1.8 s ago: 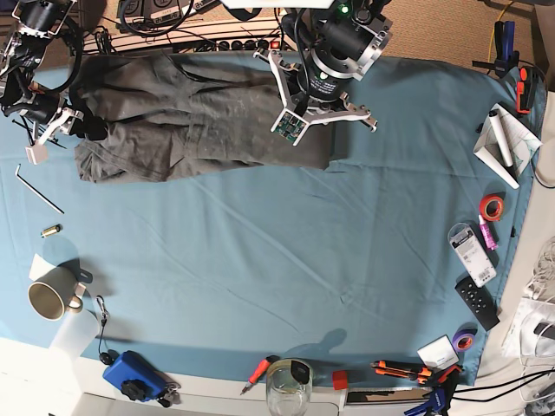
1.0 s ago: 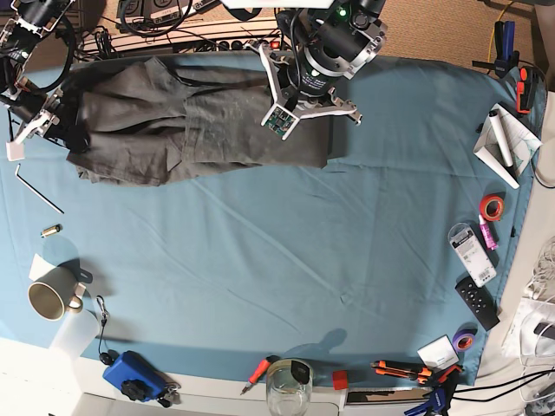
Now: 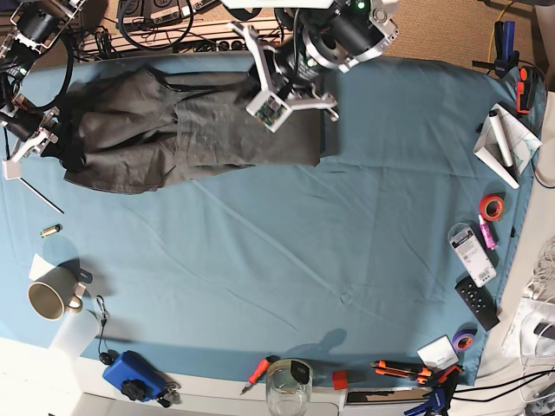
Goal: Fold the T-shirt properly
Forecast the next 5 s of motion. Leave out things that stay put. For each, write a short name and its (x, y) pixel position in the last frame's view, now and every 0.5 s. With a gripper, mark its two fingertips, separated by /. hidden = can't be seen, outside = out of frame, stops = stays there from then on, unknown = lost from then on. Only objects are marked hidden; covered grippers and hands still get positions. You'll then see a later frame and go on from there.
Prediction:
dark grey T-shirt: (193, 125) (193, 125) (193, 125) (204, 125) (222, 124) (239, 124) (248, 124) stops
robot's left gripper: (233, 107)/(232, 106) (257, 131)/(256, 130) (349, 162)/(348, 162) (441, 162)/(440, 162) (536, 147)/(536, 147) outside outside outside outside stops
robot's right gripper: (84, 160)/(83, 160) (88, 159)/(87, 159) (88, 159)/(87, 159) (90, 164)/(90, 164) (156, 157)/(155, 158) (203, 136)/(202, 138) (233, 87)/(232, 90) (248, 89)/(247, 92) (262, 113)/(261, 115) (283, 90)/(278, 101) (280, 139)/(272, 152)

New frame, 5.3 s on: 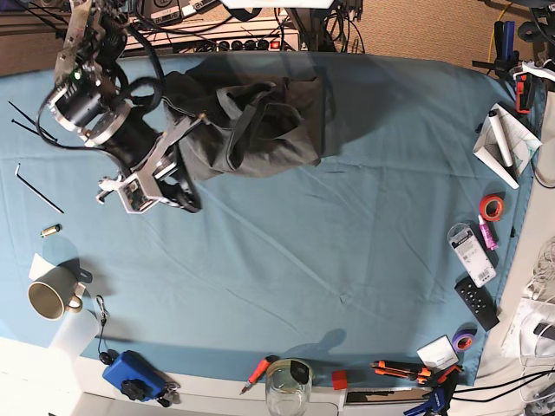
dark grey T-shirt: (248, 124) (247, 123) (249, 121) (252, 116) stops
robot's left gripper: outside outside outside outside outside outside outside outside outside outside (549, 126)/(548, 126)
robot's right gripper: (196, 196)/(195, 196) (194, 174)/(194, 175) (209, 125)/(209, 125) (218, 100)/(218, 100) (239, 42)/(239, 43) (231, 95)/(231, 95) (249, 108)/(249, 108) (268, 115)/(268, 116) (256, 119)/(255, 119) (233, 169)/(233, 169) (148, 191)/(148, 191)

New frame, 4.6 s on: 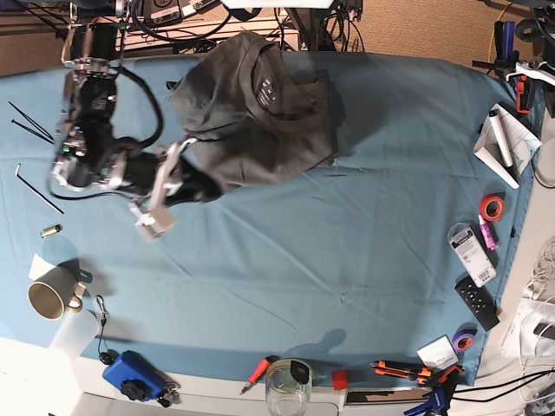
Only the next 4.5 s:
robot's left gripper: (553, 121)/(553, 121) (549, 129)/(548, 130) (501, 147)/(500, 147) (498, 130)/(497, 129) (500, 64)/(499, 64) (482, 13)/(481, 13) (472, 1)/(471, 1) outside outside outside
robot's right gripper: (215, 182)/(214, 182) (134, 190)/(134, 191) (102, 149)/(101, 149) (93, 102)/(93, 102) (113, 32)/(113, 32) (122, 2)/(122, 2) outside outside (171, 1)/(171, 1) (167, 14)/(167, 14)

